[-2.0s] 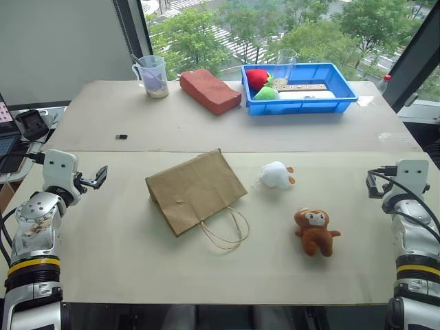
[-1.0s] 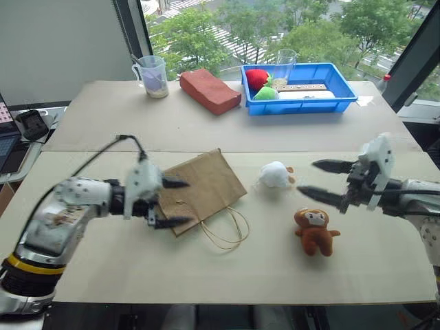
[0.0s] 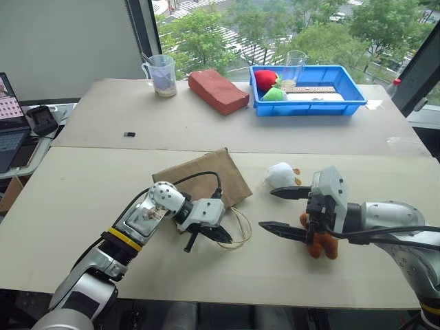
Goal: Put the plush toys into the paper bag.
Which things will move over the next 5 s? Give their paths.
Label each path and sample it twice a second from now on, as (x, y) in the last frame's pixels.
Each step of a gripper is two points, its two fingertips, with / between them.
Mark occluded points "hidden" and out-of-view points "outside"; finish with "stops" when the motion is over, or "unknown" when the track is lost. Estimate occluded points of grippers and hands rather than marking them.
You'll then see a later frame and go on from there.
brown paper bag: (201, 190) (197, 186) (192, 179) (186, 166) (179, 153) (178, 155) (183, 167) (188, 166) (187, 167) (187, 172) (188, 178)
brown monkey plush toy: (320, 234) (317, 232) (316, 231) (315, 231) (313, 230) (313, 230) (316, 233) (317, 233) (294, 213) (261, 187) hidden
left gripper: (232, 243)/(232, 239) (230, 204)/(229, 199) (223, 168)/(221, 163) (207, 121)/(205, 117) (191, 75)/(188, 71) (193, 81)/(191, 77) (208, 130)/(206, 127) (212, 141)/(210, 139) (214, 140)/(212, 137) (219, 132)/(217, 128) (222, 129)/(220, 126)
right gripper: (258, 223)/(269, 192) (244, 212)/(252, 195) (227, 200)/(231, 193) (218, 196)/(222, 191) (209, 191)/(212, 188) (206, 187)/(209, 183) (235, 189)/(243, 178) (288, 209)/(301, 190) (285, 204)/(292, 193) (226, 172)/(230, 165) (194, 170)/(204, 159)

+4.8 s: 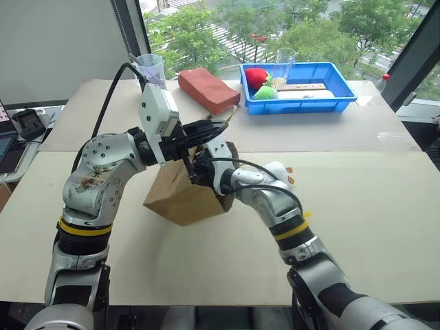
brown paper bag: (191, 179) (184, 176) (179, 175) (182, 176) (189, 178) (187, 178) (187, 178) (190, 178) (198, 177) (210, 173) (215, 173)
brown monkey plush toy: hidden (191, 181) (188, 182) (192, 181) (199, 184) (200, 186) hidden hidden hidden hidden hidden
white plush toy: (276, 175) (276, 175) (276, 175) (276, 175) (264, 153) (228, 160) (213, 174) (211, 181) hidden hidden hidden
left gripper: (228, 126)/(226, 122) (212, 135)/(210, 131) (203, 138)/(201, 134) (215, 139)/(213, 135) (231, 137)/(229, 134) (229, 138)/(228, 134) (230, 141)/(228, 137) (234, 141)/(232, 137) (235, 132)/(233, 129) (235, 120)/(234, 116) (234, 122)/(232, 119)
right gripper: (187, 167)/(192, 159) (204, 176)/(222, 159) (254, 176)/(271, 162) (270, 175)/(279, 167) (260, 153)/(269, 147) (218, 162)/(226, 154) (200, 178)/(210, 163) (220, 204)/(231, 182) (232, 205)/(240, 185) (229, 184)/(235, 173) (224, 171)/(227, 168)

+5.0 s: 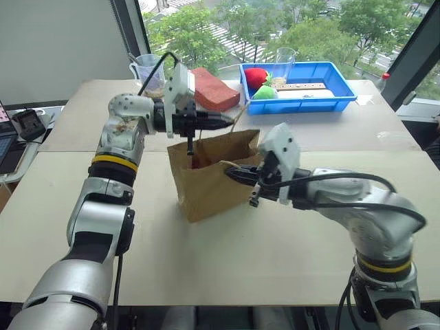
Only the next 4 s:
brown paper bag: (215, 173) (216, 173) (219, 174) (221, 176) (224, 178) (228, 180) (232, 181) (238, 199) (237, 198)
left gripper: (234, 122)/(232, 119) (216, 129)/(204, 105) (203, 168)/(190, 140) (210, 198)/(199, 172) (217, 197)/(207, 176) (218, 188)/(211, 177) (218, 179)/(215, 177) (218, 193)/(215, 191) (174, 178)/(166, 154)
right gripper: (224, 171)/(227, 168) (227, 172)/(230, 169) (226, 173)/(229, 170) (221, 170)/(224, 167) (226, 165)/(232, 155) (239, 160)/(248, 137) (252, 155)/(264, 120) (291, 174)/(296, 141) (315, 196)/(324, 167)

